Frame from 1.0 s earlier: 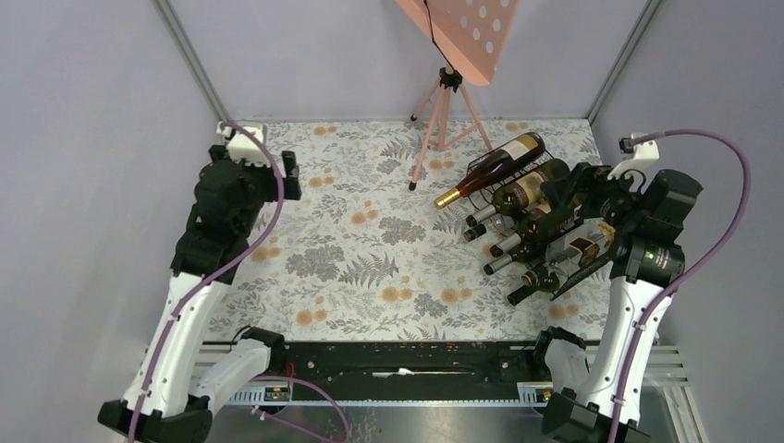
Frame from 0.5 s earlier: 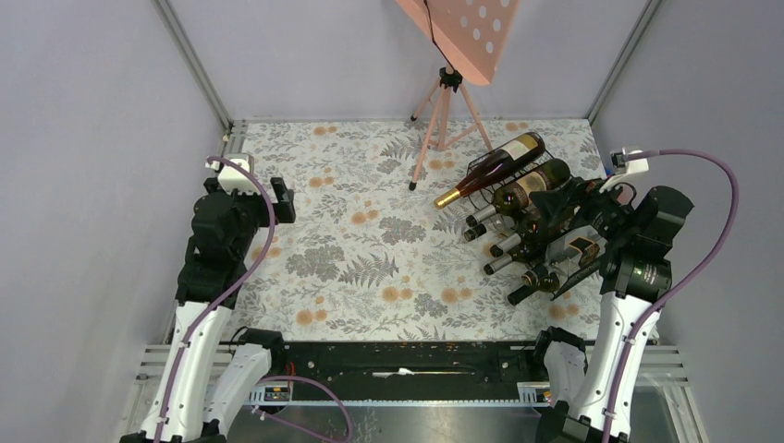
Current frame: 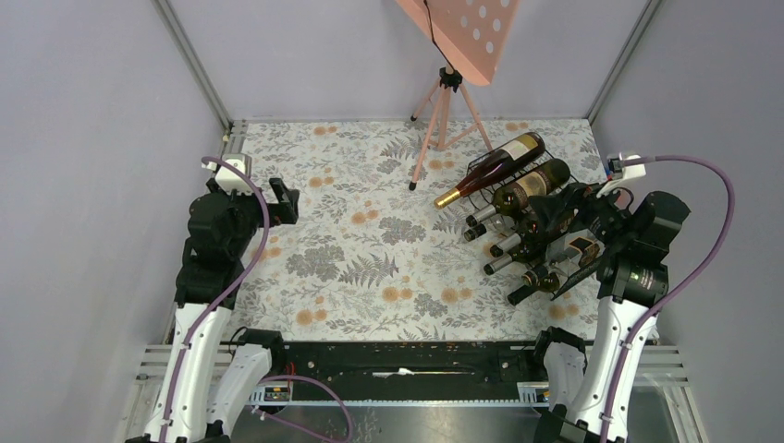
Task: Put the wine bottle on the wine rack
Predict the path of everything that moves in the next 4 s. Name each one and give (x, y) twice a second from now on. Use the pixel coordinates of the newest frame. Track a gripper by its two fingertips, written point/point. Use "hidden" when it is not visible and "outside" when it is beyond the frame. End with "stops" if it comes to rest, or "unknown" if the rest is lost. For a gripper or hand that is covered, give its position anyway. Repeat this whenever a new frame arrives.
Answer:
robot's right gripper: (530, 196)/(563, 189) (529, 199)/(561, 190) (529, 199)/(561, 190) (530, 198)/(564, 190) (549, 193)/(588, 193) (545, 195)/(583, 193) stops

